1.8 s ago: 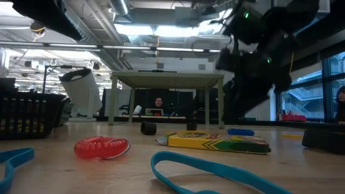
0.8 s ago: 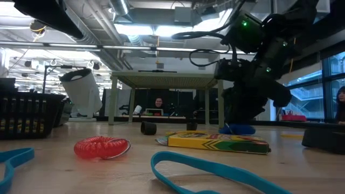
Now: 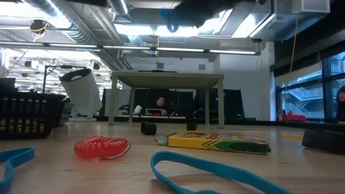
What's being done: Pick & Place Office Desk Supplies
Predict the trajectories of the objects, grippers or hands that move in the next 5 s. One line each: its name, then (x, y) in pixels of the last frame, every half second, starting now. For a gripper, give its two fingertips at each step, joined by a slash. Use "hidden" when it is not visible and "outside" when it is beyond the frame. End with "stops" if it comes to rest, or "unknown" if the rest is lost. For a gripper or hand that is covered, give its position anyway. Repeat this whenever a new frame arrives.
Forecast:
blue spiral coil keychain: (171, 20) hidden hidden hidden hidden hidden (60, 76) hidden hidden hidden hidden
robot's left gripper: (108, 4)/(107, 1) (152, 3)/(154, 1) outside outside (169, 5)/(169, 4) (103, 59)/(104, 59) (57, 75)/(57, 75) (53, 79)/(54, 80) (53, 78)/(55, 81) (70, 78)/(72, 81) (83, 77)/(84, 78)
robot's right gripper: (166, 19)/(166, 20) outside outside outside outside (207, 34)/(206, 42) (207, 36)/(206, 42) (207, 36)/(206, 42) (207, 36)/(206, 42) (205, 56)/(205, 61) (197, 112)/(192, 108)

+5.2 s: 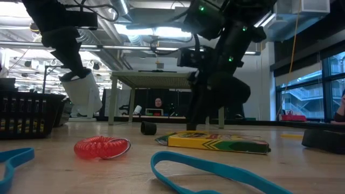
small black cap: (192, 127) (187, 126) (184, 119) (183, 83) (182, 47) hidden hidden hidden hidden hidden hidden
robot's left gripper: (83, 77)/(84, 78) (85, 76)/(86, 78) (85, 76)/(86, 78) (85, 76)/(86, 78) (117, 58)/(116, 58) outside outside outside outside (166, 8)/(166, 8) (76, 84)/(76, 83)
robot's right gripper: (193, 123)/(189, 118) (189, 128)/(186, 123) (189, 133)/(186, 130) (190, 123)/(190, 123) (184, 54)/(184, 55) (174, 17)/(174, 17) outside outside outside (181, 7)/(180, 17) (201, 26)/(199, 36)

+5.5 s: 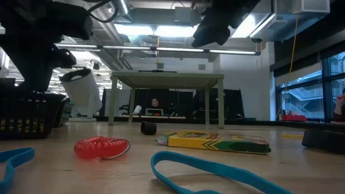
small black cap: (149, 128) (149, 128) (149, 128) (149, 128) (150, 129) (150, 130) (150, 129) (133, 115) (127, 73) (125, 47) (127, 30)
robot's left gripper: (40, 92)/(36, 90) (42, 93)/(34, 89) (66, 89)/(58, 87) (80, 87)/(75, 86) (81, 87)/(76, 86) (81, 87)/(76, 86) (85, 86)/(81, 86) (97, 81)/(96, 81) (108, 65)/(105, 60) (129, 30)/(128, 14) (129, 18)/(129, 14)
robot's right gripper: (195, 38)/(193, 47) (186, 39)/(186, 48) (153, 74)/(160, 84) (146, 116)/(155, 121) (145, 124)/(151, 124) (147, 129)/(149, 128) (149, 129)/(149, 129) (134, 103)/(134, 103) (127, 67)/(127, 67) (128, 26)/(129, 26) (128, 14)/(128, 14)

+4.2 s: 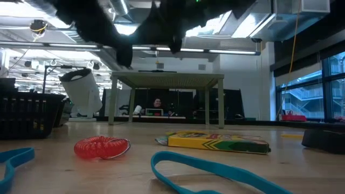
small black cap: (125, 57) (126, 40) (127, 24) (125, 14) (111, 27) hidden hidden hidden hidden hidden hidden
black strap loop: (326, 141) (326, 141) (326, 141) (326, 141) (326, 141) (326, 141) (326, 141) (326, 141) (326, 141) (323, 139) (320, 136)
robot's left gripper: (123, 47)/(120, 38) (131, 26)/(131, 14) (125, 15)/(125, 15) (119, 11)/(119, 11) (71, 38)/(71, 37) (1, 89)/(1, 89) (9, 89)/(2, 87) (13, 89)/(7, 86) (14, 88)/(7, 84) stops
robot's right gripper: (128, 43)/(129, 43) (128, 16)/(129, 16) (128, 14)/(128, 14) outside/(122, 9) outside outside/(188, 18) (209, 28)/(210, 42) (286, 61)/(280, 71) (297, 92)/(302, 101) (301, 127)/(303, 129) (312, 153)/(314, 149)

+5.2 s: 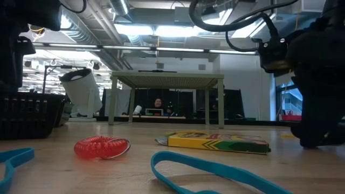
black strap loop: (319, 135) (325, 109) (253, 24) (227, 5) hidden hidden hidden hidden hidden hidden (80, 61)
robot's left gripper: (15, 87)/(9, 83) (32, 63)/(25, 55) outside outside outside outside outside outside outside outside (68, 61)/(68, 60)
robot's right gripper: (317, 154)/(318, 152) (316, 125)/(316, 125) (209, 11)/(209, 13) outside outside outside outside outside outside outside outside

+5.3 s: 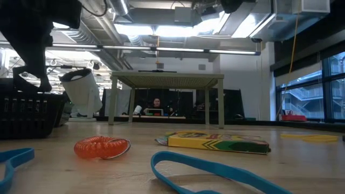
yellow rubber band: (310, 137) (310, 137) (310, 137) (310, 137) (310, 137) (311, 137) (313, 135) (289, 119) (184, 56) (165, 2) (160, 4)
robot's left gripper: (41, 78)/(40, 77) (40, 78)/(38, 76) (32, 79)/(30, 76) (50, 75)/(48, 71) (75, 58)/(72, 52) (77, 56)/(75, 49) (77, 56)/(75, 49) (95, 52)/(93, 47) (128, 6)/outside outside outside
robot's right gripper: outside outside outside/(191, 15) (239, 79)/(243, 84) (288, 110)/(293, 109) (328, 146)/(324, 140) (315, 143)/(312, 141) (288, 123)/(288, 123) (200, 37)/(200, 38) outside outside

